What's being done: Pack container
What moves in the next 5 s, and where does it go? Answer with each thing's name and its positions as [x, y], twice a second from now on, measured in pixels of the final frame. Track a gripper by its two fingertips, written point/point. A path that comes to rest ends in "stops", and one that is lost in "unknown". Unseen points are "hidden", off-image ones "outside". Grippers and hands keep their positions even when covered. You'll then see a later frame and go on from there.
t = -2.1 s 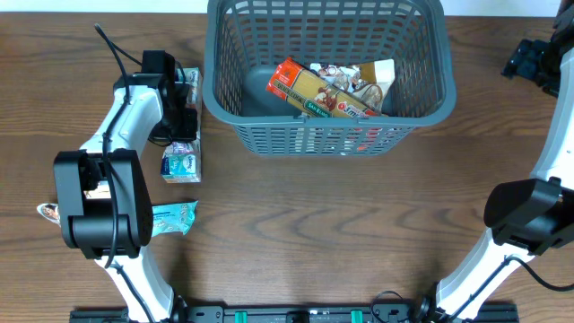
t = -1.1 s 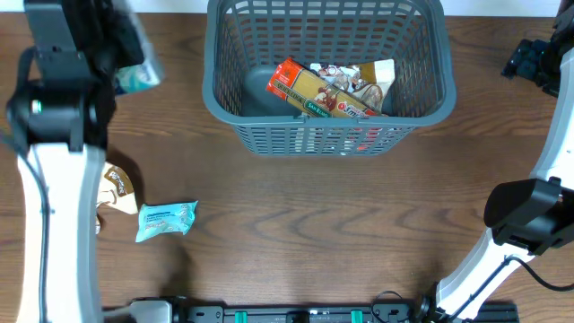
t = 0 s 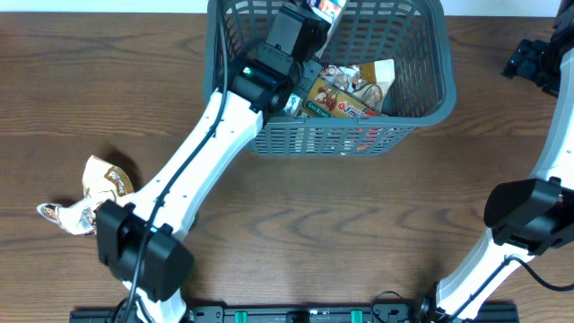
multicolored Kleenex tissue multipack: [309, 53] [312, 67] [304, 81] [298, 84] stops
robot's left gripper: [310, 53]/[315, 57] [310, 85]/[314, 88] [294, 67]/[330, 93] [278, 17]/[324, 49] [204, 23]/[268, 64] [18, 101]/[94, 81] [12, 190]/[28, 125] [53, 201]/[46, 146] [68, 201]/[52, 159] [87, 207]/[73, 167] [99, 217]/[88, 177]

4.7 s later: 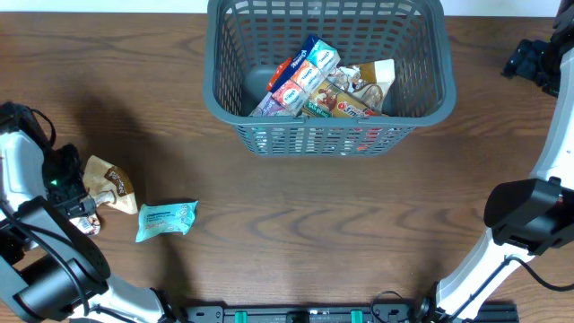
beige and brown snack bag: [92, 198] [93, 204] [94, 209] [95, 213] [106, 193] [159, 89] [245, 32] [288, 59] hidden hidden [255, 79]
robot's left gripper: [91, 210]/[80, 170] [104, 222]/[93, 183] [107, 224]/[98, 193] [100, 211]/[100, 211] [105, 202]/[105, 201] [126, 28]/[126, 27] outside [314, 29]/[315, 28] [286, 53]/[300, 48] [250, 26]/[301, 15] outside

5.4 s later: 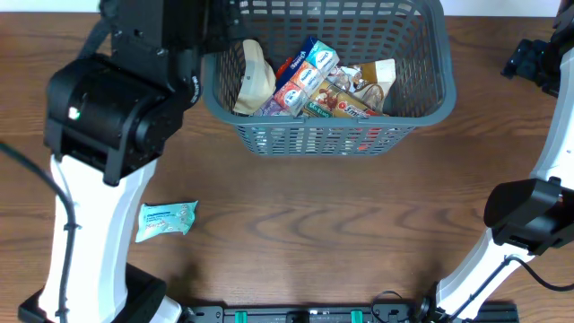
robot's left gripper: outside [78, 96]/[89, 24] [102, 155]/[98, 98] [137, 185]/[142, 139] [159, 217]/[172, 174] [159, 243]/[169, 196] [164, 244]/[175, 199] [168, 239]/[179, 195] [169, 241]/[181, 199] [169, 245]/[181, 204] [174, 224]/[175, 221]

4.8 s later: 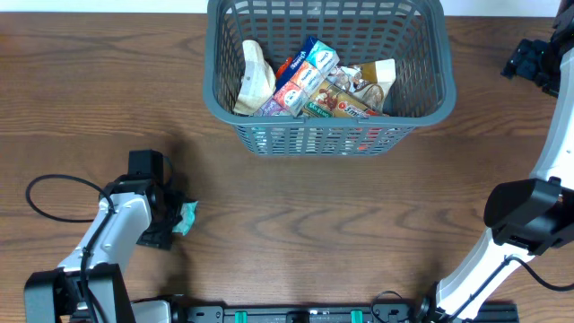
teal wipes packet: [167, 220] [167, 223] [154, 96] [209, 19] [287, 41] [283, 69] [282, 86] stops
robot's left gripper: [171, 237]/[179, 208] [176, 220]/[176, 218] [137, 48]/[138, 45] outside [310, 28]/[313, 26] [300, 65]/[303, 64] [278, 72]/[309, 65] [268, 26]/[320, 22] [165, 0]/outside [78, 95]/[161, 79] outside/[41, 266]

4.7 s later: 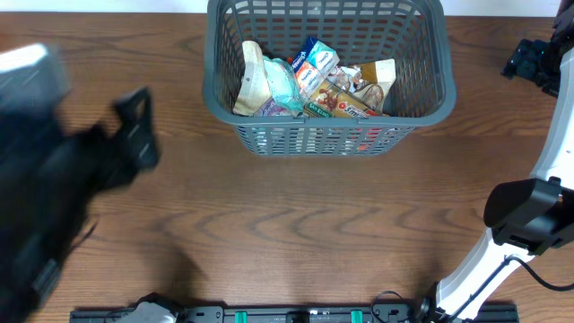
robot's left gripper: [53, 132]/[139, 116] outside/[50, 286] outside/[67, 284] outside/[109, 249] [45, 201]/[144, 217] [127, 183]/[192, 202] [149, 181]/[203, 196] [151, 188]/[200, 194] stops

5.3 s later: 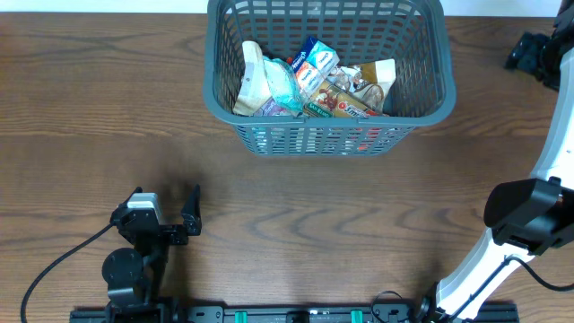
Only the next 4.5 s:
robot's right gripper: [524, 64]/outside [520, 12]/outside [459, 119]/[516, 134] [426, 155]/[478, 159] [416, 168]/[467, 171] [410, 175]/[460, 175] [408, 182]/[457, 182] stops

